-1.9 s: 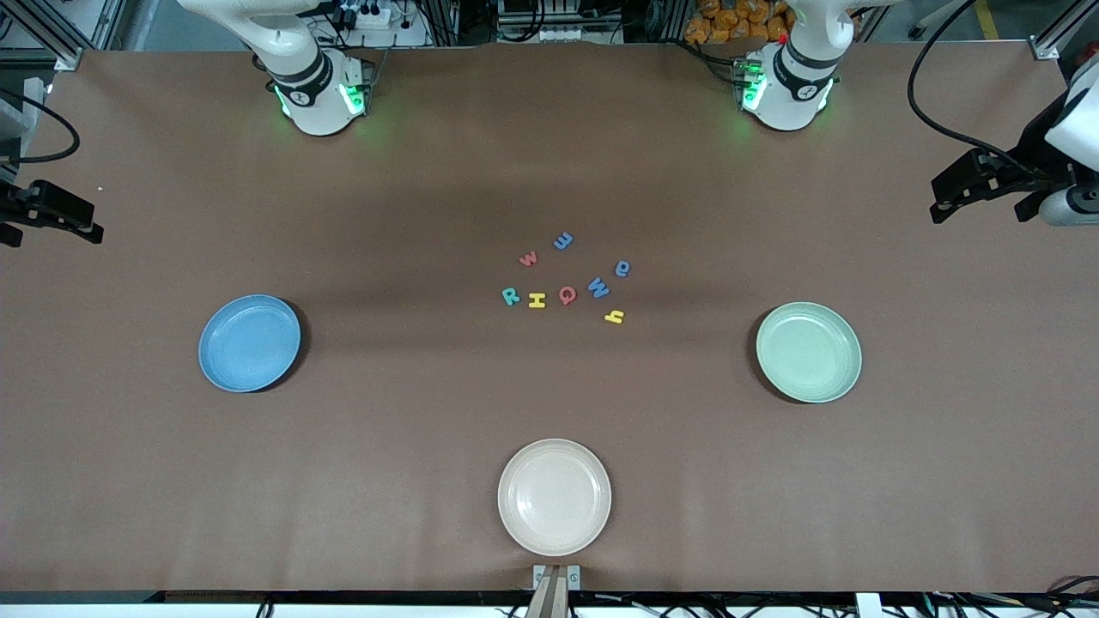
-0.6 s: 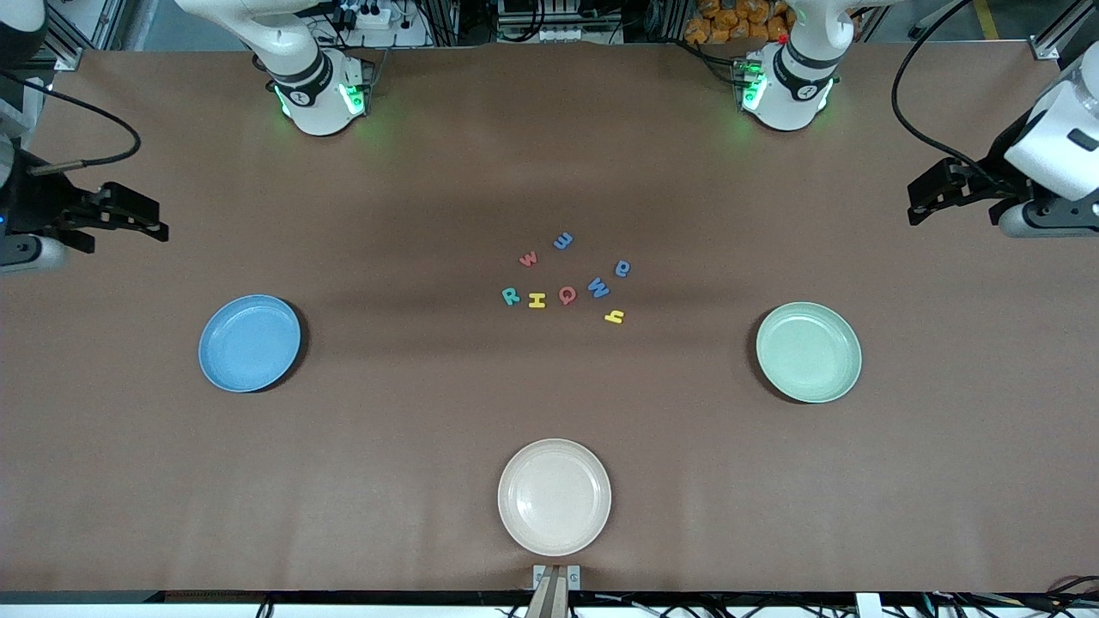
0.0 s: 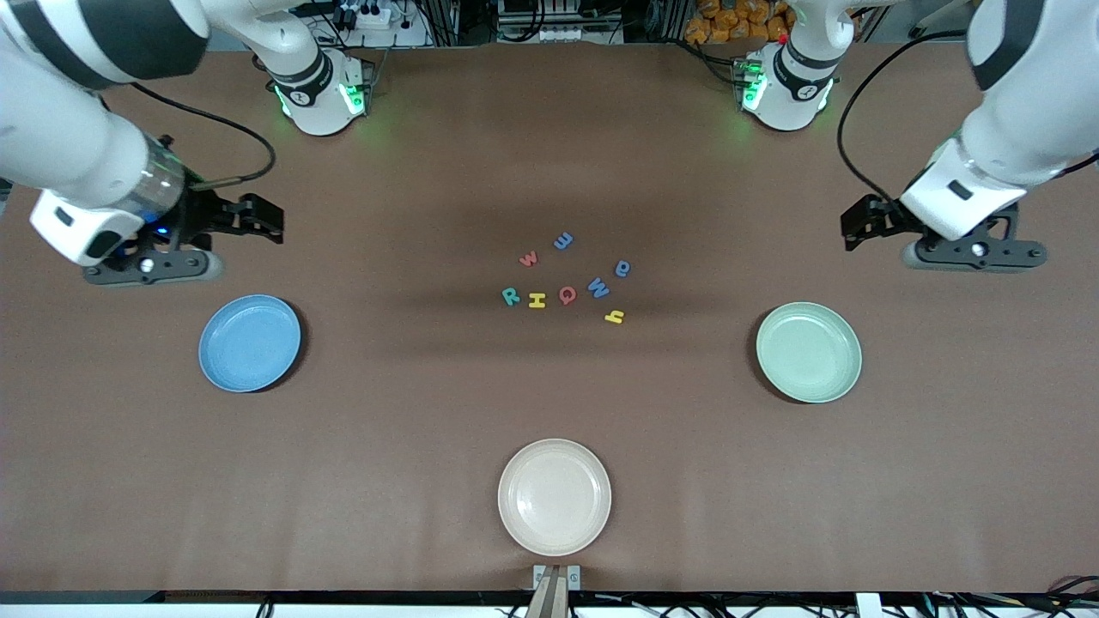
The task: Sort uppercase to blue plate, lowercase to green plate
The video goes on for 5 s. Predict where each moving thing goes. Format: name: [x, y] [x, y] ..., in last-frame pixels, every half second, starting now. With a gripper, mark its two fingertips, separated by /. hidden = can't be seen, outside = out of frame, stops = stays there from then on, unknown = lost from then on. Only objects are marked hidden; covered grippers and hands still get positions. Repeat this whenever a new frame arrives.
robot's left gripper: [850, 246]/[918, 249] [786, 243]/[847, 250] [723, 240]/[777, 253] [682, 250]/[731, 267] [662, 255]/[706, 273] [641, 257]/[681, 267] [629, 263]/[666, 269] [619, 263]/[654, 268] stops
robot's right gripper: [213, 244]/[278, 237] [305, 273]/[365, 266] [371, 289]/[425, 285] [424, 306]/[474, 299] [469, 311]/[513, 301] [478, 308]/[521, 296] [480, 309]/[520, 297] [488, 308]/[521, 299] [490, 309]/[519, 300] [497, 307]/[519, 300] [504, 305]/[518, 300]

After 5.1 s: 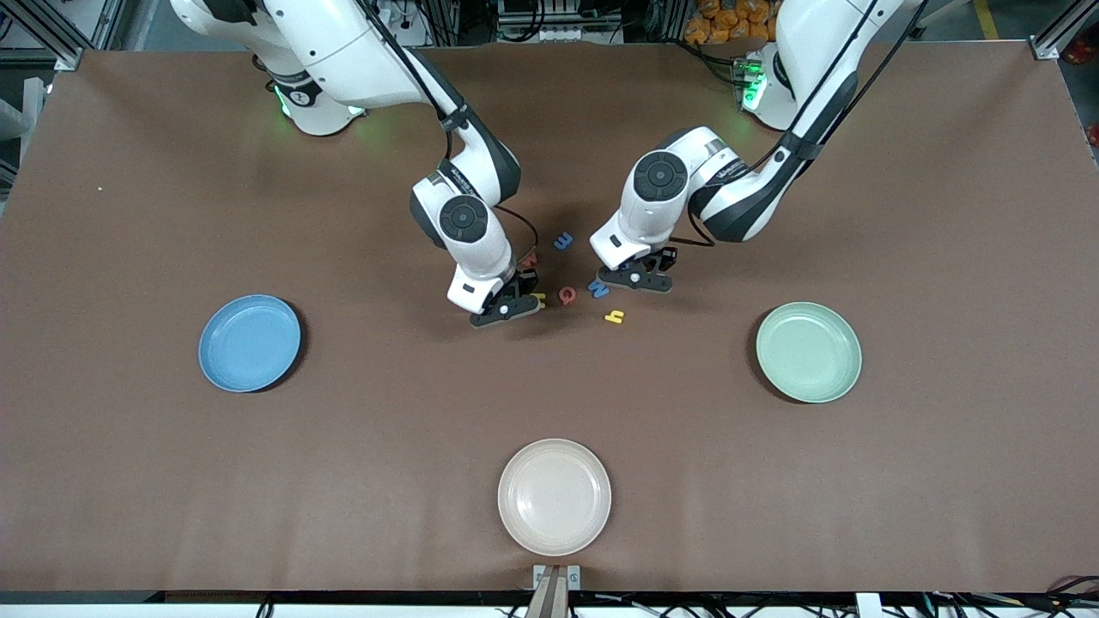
teal letter R: hidden hidden hidden hidden hidden [252, 340] [234, 337] stops
robot's right gripper: [504, 305]/[518, 300] [497, 304]/[511, 300] [477, 316]/[489, 311] [435, 329]/[447, 323] [345, 342]/[358, 334] [269, 345]/[282, 336] [228, 341]/[241, 332] [223, 342]/[235, 333] [220, 336]/[231, 327] stops

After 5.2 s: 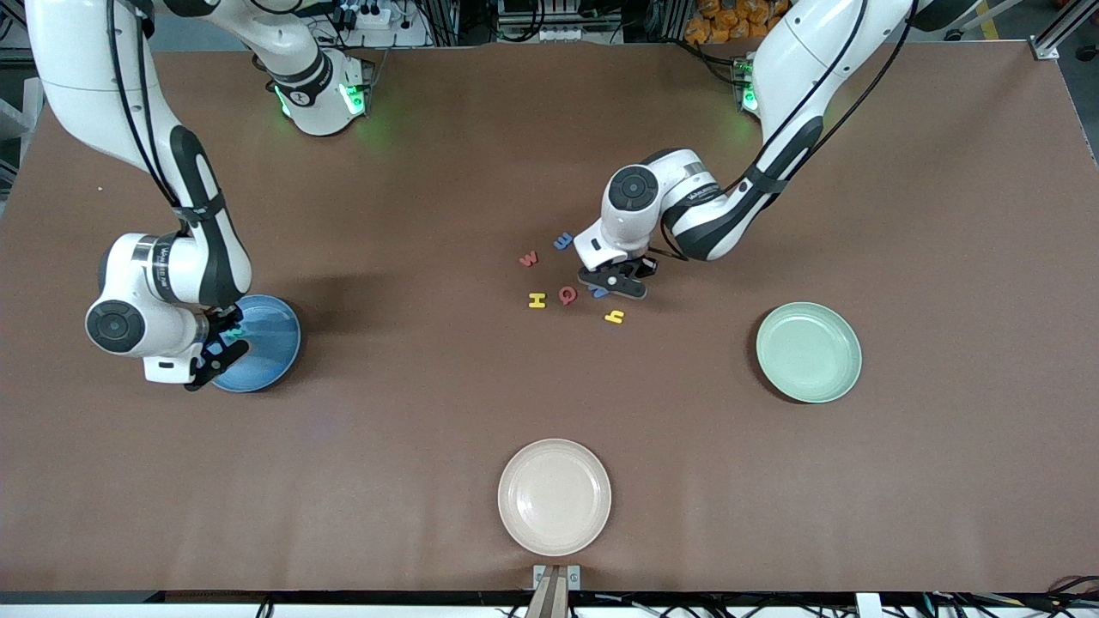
robot's left gripper: [614, 273]/[625, 276] [635, 293]/[648, 295] [710, 334]/[723, 335] [792, 357]/[806, 357] [809, 349]/[822, 349] [809, 344]/[821, 344] [797, 343]/[832, 344] [802, 351]/[849, 352] [810, 358]/[862, 359] [812, 361]/[868, 363] [801, 350]/[858, 354]
robot's right gripper: [216, 337]/[233, 324] [208, 336]/[229, 322] [203, 341]/[240, 320] [229, 348]/[271, 326] [297, 324]/[342, 308] [364, 295]/[411, 288] [436, 278]/[483, 279] [488, 276]/[528, 276] [507, 285]/[543, 287] [516, 296]/[550, 299] [517, 299]/[546, 302]

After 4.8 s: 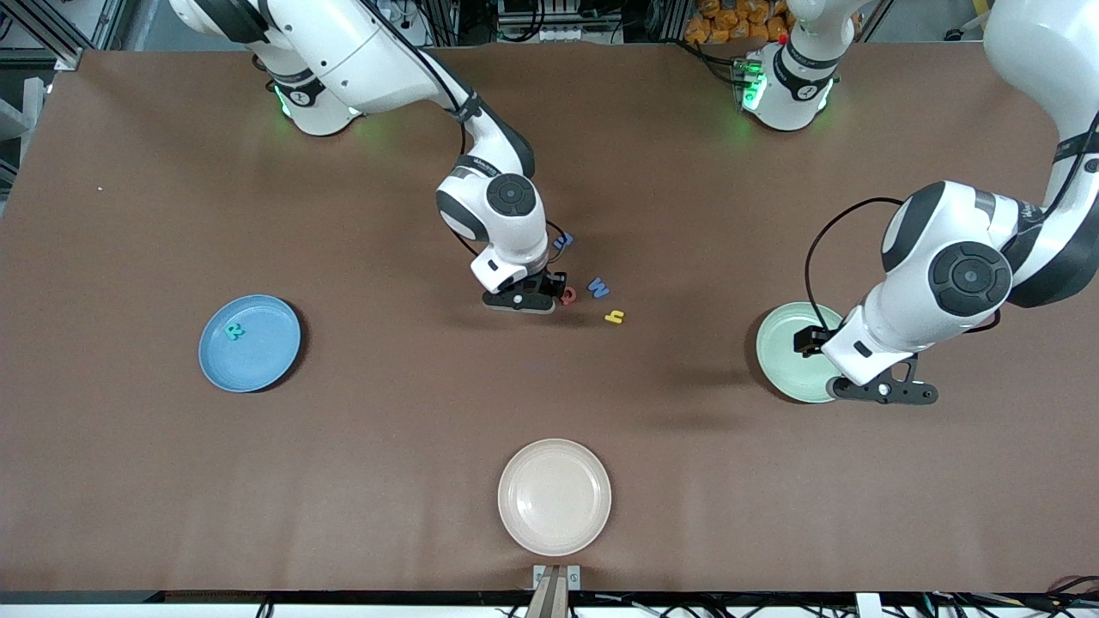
yellow uppercase H: hidden hidden hidden hidden hidden hidden [457, 335] [387, 352] [303, 359] [262, 340] [256, 323]
robot's left gripper: [807, 353]/[865, 357] [777, 346]/[834, 350] [760, 342]/[817, 347] [714, 327]/[770, 338] [677, 329]/[729, 344] [635, 329]/[683, 348] [608, 323]/[654, 339] [595, 317]/[640, 329] stops
robot's right gripper: [516, 299]/[547, 301] [517, 299]/[545, 302] [522, 301]/[546, 304] [527, 303]/[542, 305] [513, 311]/[528, 313] [497, 319]/[513, 320] [451, 328]/[468, 326] [375, 353]/[392, 347] [297, 366]/[314, 357] [254, 343]/[269, 333] [246, 325]/[260, 316]

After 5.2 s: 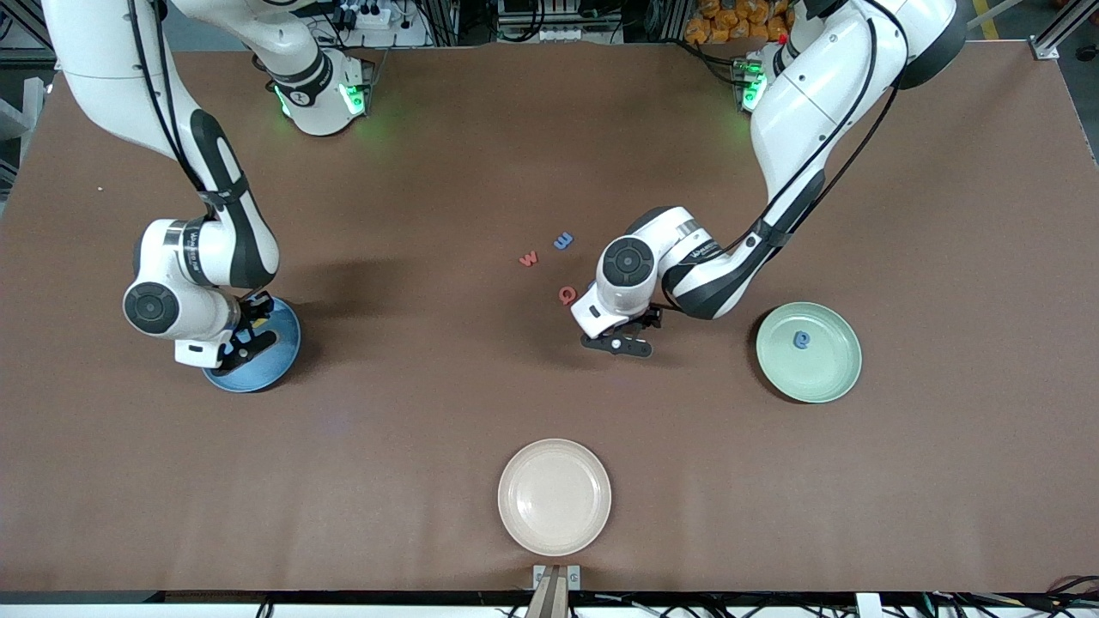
robot's left gripper: [598, 317]/[641, 324] [599, 317]/[642, 324] [602, 318]/[640, 324] [604, 319]/[636, 324] [610, 321]/[627, 323] [616, 326]/[633, 328] [652, 357]/[670, 357] [725, 385]/[745, 385] [795, 399]/[815, 400] [827, 403]/[848, 403] [847, 403]/[868, 404]
robot's right gripper: [250, 323]/[264, 314] [250, 320]/[267, 309] [238, 325]/[271, 305] [230, 331]/[265, 311] [225, 334]/[261, 314] [234, 331]/[273, 312] [247, 331]/[289, 312] [295, 316]/[338, 301] [355, 292]/[401, 284] [435, 263]/[481, 264] [493, 257]/[535, 268]

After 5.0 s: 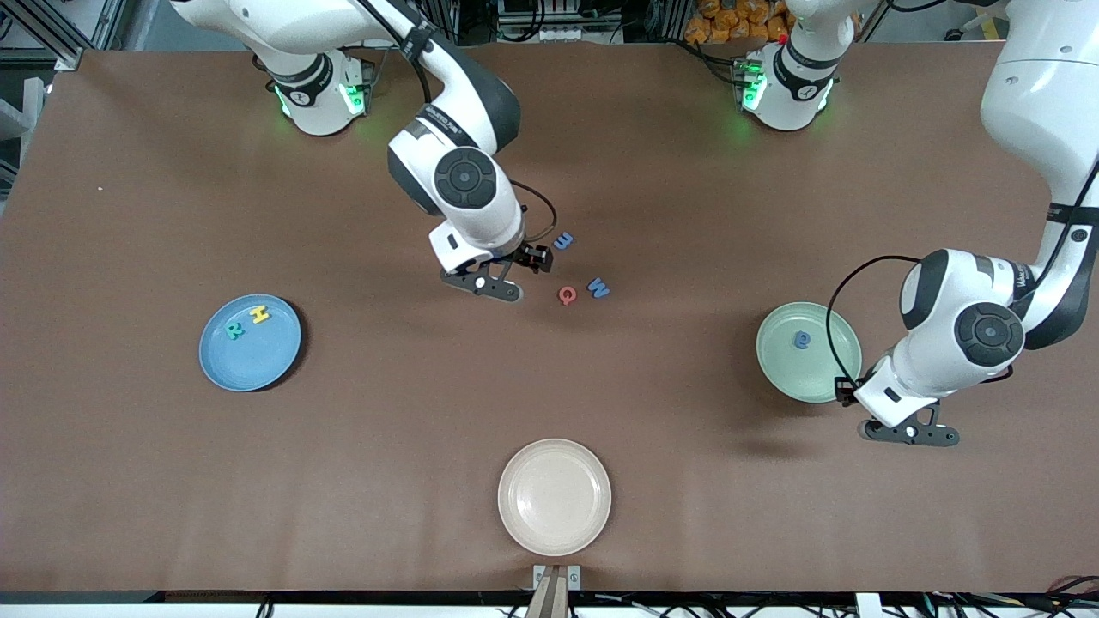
robot's left gripper: [847, 403]/[868, 404] [855, 402]/[876, 404] [846, 398]/[867, 400] [808, 393]/[827, 395] [797, 386]/[816, 387] [794, 382]/[812, 383] [791, 380]/[815, 382] [792, 382]/[842, 385] [809, 372]/[866, 374] [789, 365]/[846, 366] [753, 354]/[810, 350]
robot's right gripper: [494, 257]/[536, 268] [517, 270]/[556, 284] [535, 278]/[569, 291] [544, 280]/[577, 292] [553, 286]/[584, 297] [554, 290]/[578, 298] [559, 293]/[575, 298] [553, 299]/[568, 304] [532, 313]/[547, 318] [504, 320]/[522, 323] [467, 329]/[485, 330]

